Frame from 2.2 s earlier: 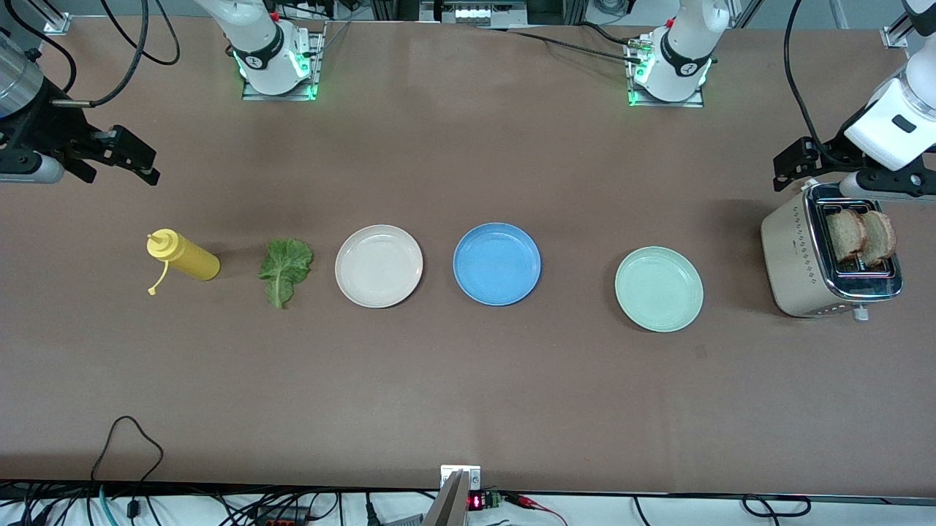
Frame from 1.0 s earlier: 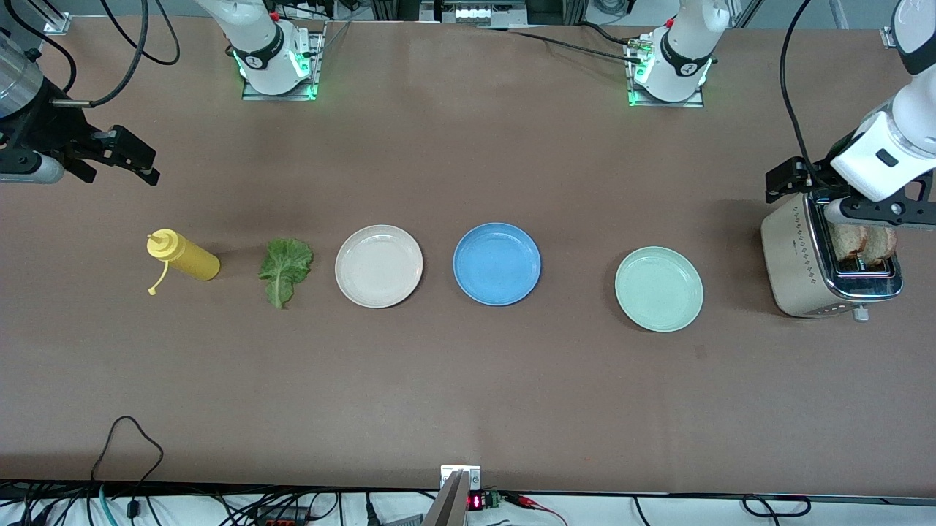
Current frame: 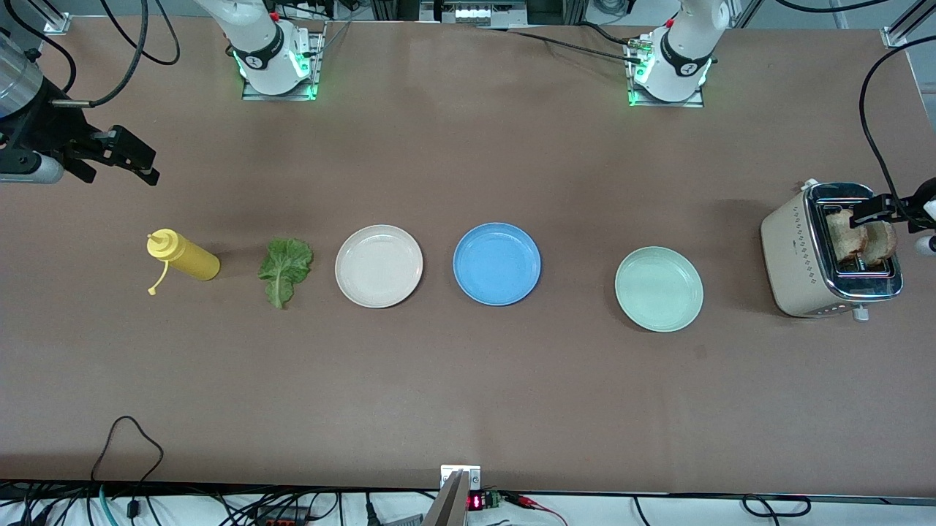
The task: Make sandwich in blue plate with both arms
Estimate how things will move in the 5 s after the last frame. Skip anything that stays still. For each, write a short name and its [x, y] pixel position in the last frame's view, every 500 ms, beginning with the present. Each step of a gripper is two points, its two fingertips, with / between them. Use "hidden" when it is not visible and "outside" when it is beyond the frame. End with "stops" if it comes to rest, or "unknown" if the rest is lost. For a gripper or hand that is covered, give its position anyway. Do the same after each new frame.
bread slice: [841, 237] [841, 237] [841, 237] [845, 235] [854, 230] [877, 213] [841, 201] [707, 201] [580, 212] [516, 238] [497, 254]
robot's left gripper: [853, 223]/[907, 228] [843, 233]/[891, 239] [834, 232]/[870, 237] [840, 234]/[855, 236] [851, 236]/[855, 237] [905, 201]/[910, 202] [867, 193]/[872, 194] [724, 194]/[728, 196] [586, 209]/[589, 210] [520, 235]/[522, 236] [512, 256]/[513, 257]
robot's right gripper: [94, 178]/[153, 180] [94, 178]/[153, 180] [94, 178]/[153, 180] [94, 178]/[153, 180] [95, 178]/[153, 181] [139, 213]/[191, 213] [204, 263]/[248, 261] [253, 281]/[292, 278] [262, 288]/[295, 284] [274, 288]/[278, 288] [273, 290]/[275, 290]

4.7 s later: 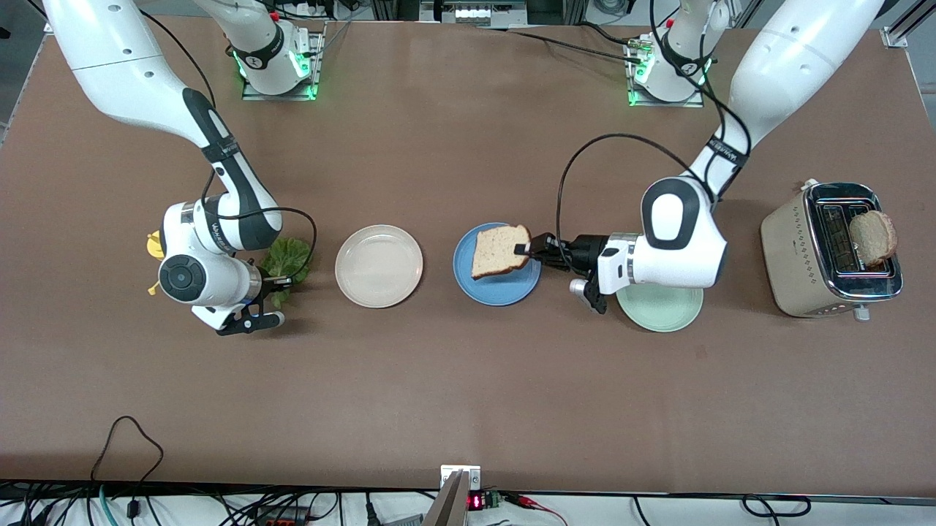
green lettuce leaf: [285, 269] [282, 275] [294, 263] [328, 251] hidden [477, 251] [479, 257] [482, 263] stops
robot's left gripper: [515, 249]/[517, 251] [508, 256]/[509, 258] [503, 253]/[505, 254] [506, 255]/[514, 264] [539, 252]/[555, 272] [601, 233]/[625, 260] [687, 217]/[725, 244] [737, 194]/[794, 209] [772, 203]/[830, 204] [768, 186]/[825, 189] [768, 185]/[826, 188]
robot's right gripper: [275, 288]/[276, 288] [267, 295]/[268, 294] [283, 284]/[285, 283] [349, 267]/[350, 265] [405, 253]/[406, 252] [456, 261]/[457, 259] [492, 261]/[493, 259] [494, 267]/[495, 265] [492, 284]/[502, 259] [434, 300]/[463, 263] [311, 303]/[357, 271]

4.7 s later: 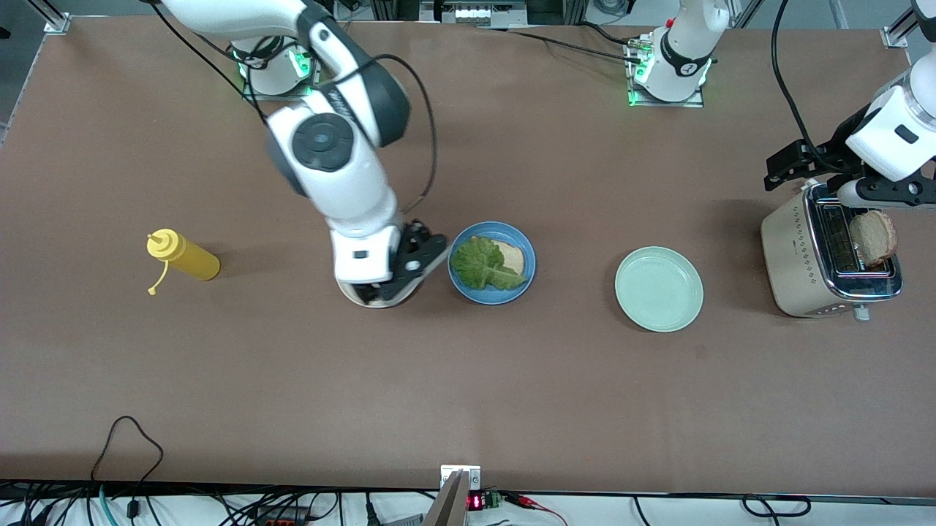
yellow squeeze bottle: [184, 254] [184, 254] [184, 254] [184, 254] [184, 254] [184, 254] [184, 254] [184, 255] [185, 260] [206, 282] [268, 299]
robot's right gripper: [383, 300]/[421, 266] [256, 286]/[302, 249] [145, 232]/[191, 186] [78, 224]/[108, 173] [94, 249]/[109, 202] [135, 265]/[146, 225] [168, 269]/[178, 232] [187, 277]/[194, 239] [196, 271]/[201, 248] [220, 292]/[223, 271] [287, 316]/[289, 296]

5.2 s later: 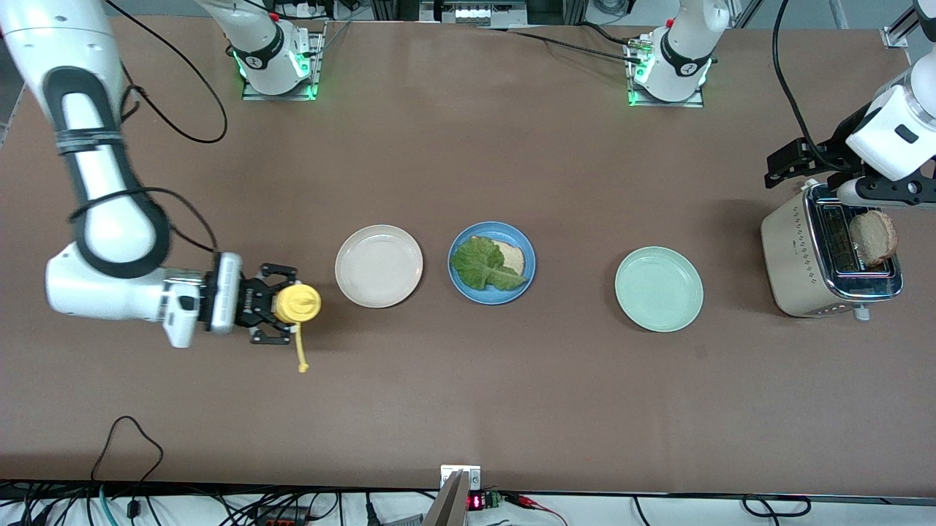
yellow squeeze bottle: [297, 302] [338, 291] [378, 279] [399, 262] [408, 255] [412, 255] [399, 260] [341, 275] [295, 277] [254, 273] [218, 265]
robot's left gripper: [768, 183]/[826, 185] [769, 183]/[826, 185] [769, 183]/[826, 185] [769, 183]/[826, 185] [769, 182]/[826, 185] [769, 182]/[826, 185] [769, 182]/[826, 185] [769, 182]/[826, 185] [769, 182]/[827, 185] [760, 175]/[815, 177] [821, 199]/[878, 198]
robot's right gripper: [312, 320]/[314, 299] [366, 316]/[369, 296] [393, 301]/[396, 283] [404, 281]/[405, 265] [407, 277]/[405, 262] [414, 277]/[412, 263] [410, 281]/[408, 267] [354, 298]/[356, 280] [313, 296]/[314, 276] [261, 292]/[263, 272] [240, 279]/[240, 260]

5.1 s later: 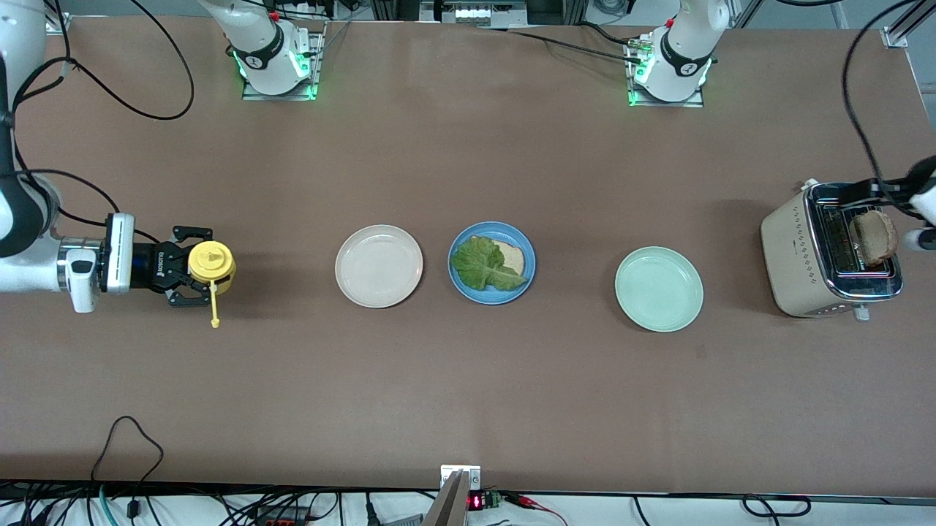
bread slice: [870, 238] [870, 238] [869, 238] [867, 238] [870, 238] [898, 218] [883, 215] [784, 217] [682, 220] [580, 222] [512, 248]
yellow squeeze bottle: [212, 263] [223, 268] [229, 269] stops
robot's left gripper: [842, 204]/[902, 205] [889, 220]/outside [872, 227]/[914, 233] [871, 236]/[882, 238] [878, 236]/[883, 237] [921, 209]/[927, 210] [909, 204]/[914, 206] [807, 200]/[811, 202] [698, 192]/[702, 194] [600, 222]/[603, 224] [518, 251]/[521, 252]
robot's right gripper: [237, 278]/[238, 259] [248, 278]/[248, 261] [248, 274]/[249, 258] [246, 275]/[248, 254] [223, 283]/[229, 245] [183, 277]/[187, 238] [131, 268]/[136, 222] [95, 243]/[116, 193] [104, 229]/[145, 188] [114, 212]/[170, 191] [93, 193]/[153, 189]

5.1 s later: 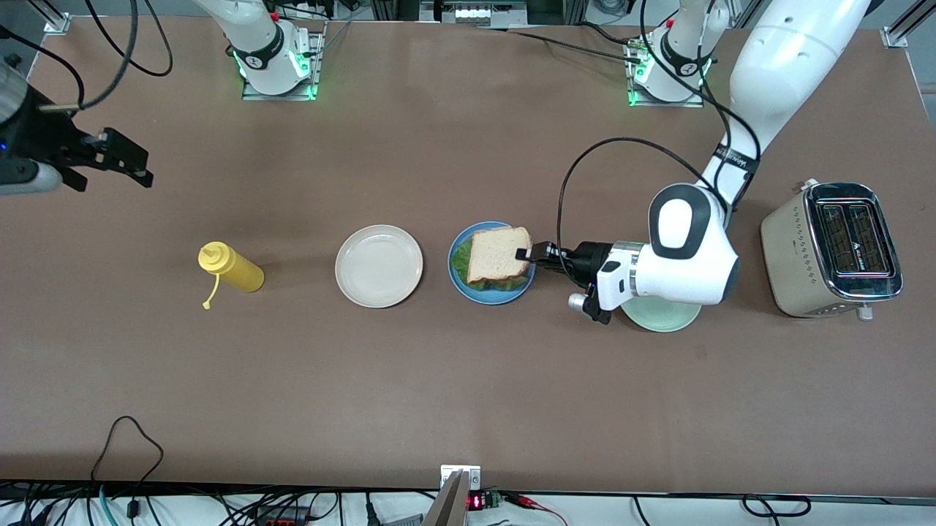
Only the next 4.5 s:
robot's left gripper: [517, 254]/[518, 255] [503, 255]/[505, 256] [508, 256]/[511, 258] [526, 259]/[540, 272] [564, 251]/[585, 272] [633, 237]/[668, 256] [698, 202]/[747, 219] [766, 206]/[827, 212] [759, 197]/[816, 201] [758, 193]/[815, 197]
robot's right gripper: [86, 186]/[147, 182] [73, 170]/[136, 169] [74, 171]/[137, 170] [73, 173]/[137, 172] [69, 176]/[131, 176] [70, 172]/[133, 173] [91, 155]/[150, 154] [58, 115]/[118, 111] [68, 176]/[128, 176] [100, 192]/[161, 191]

